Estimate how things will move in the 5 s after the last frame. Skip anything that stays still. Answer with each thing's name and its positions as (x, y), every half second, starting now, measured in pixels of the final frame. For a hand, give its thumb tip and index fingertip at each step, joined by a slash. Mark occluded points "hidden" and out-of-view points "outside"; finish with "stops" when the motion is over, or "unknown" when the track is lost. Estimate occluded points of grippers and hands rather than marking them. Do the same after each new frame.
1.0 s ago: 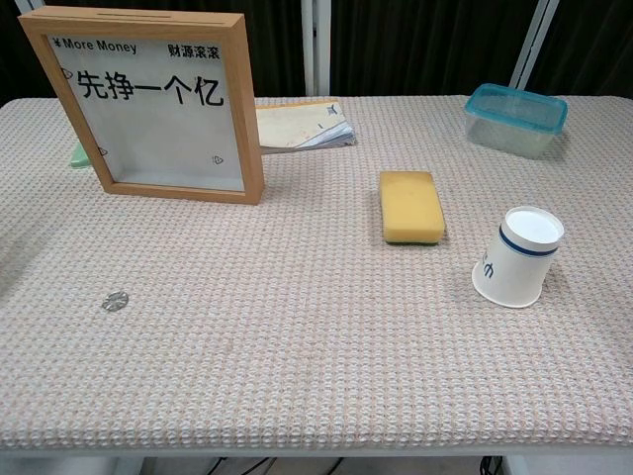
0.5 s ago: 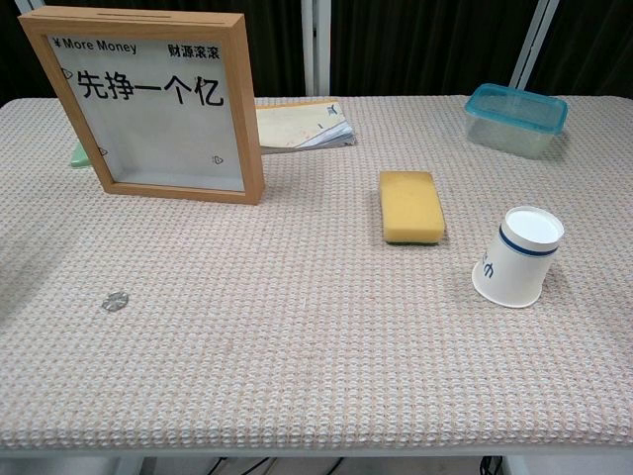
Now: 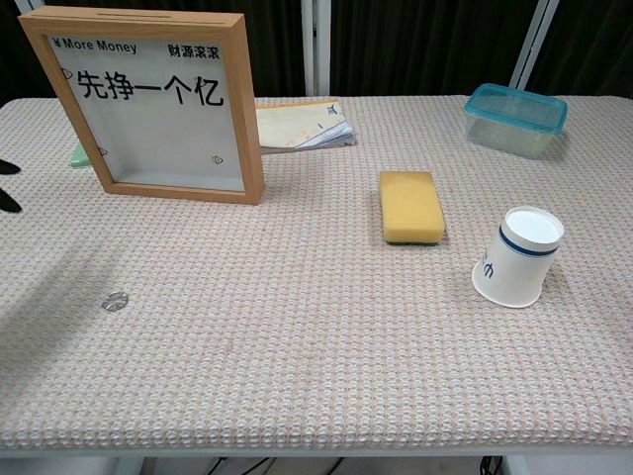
silver coin: (115, 301) (115, 301) (115, 301) (115, 301) (116, 299) (120, 295) (115, 298) (112, 298) (111, 295) (91, 269) hidden
left robot hand: (0, 297)/(21, 211) (52, 331)/(88, 279) (85, 334)/(117, 293) (92, 328)/(123, 298) (100, 320)/(127, 297) (115, 310)/(132, 298) (121, 305)/(126, 287) (114, 299)/(118, 285) (114, 298)/(109, 292) (97, 272)/(91, 266) outside

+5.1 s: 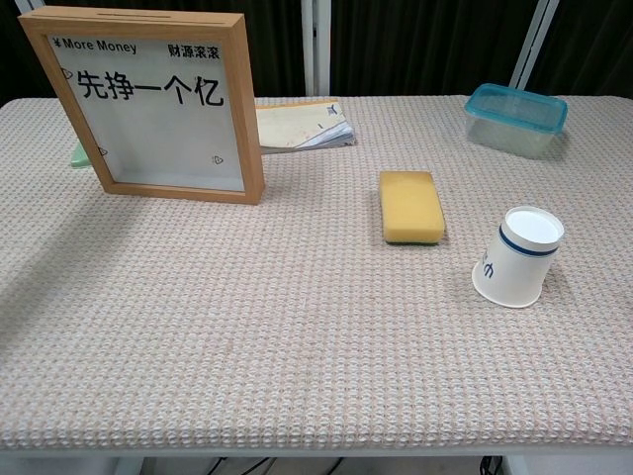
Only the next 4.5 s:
silver coin: hidden hidden hidden hidden (112, 5) (115, 9) (112, 12) hidden (142, 176) (140, 176)
left robot hand: outside outside outside outside (113, 3)/(115, 0) (125, 10)/(116, 3) (121, 10)/(124, 11) (122, 9)/(127, 12) outside outside

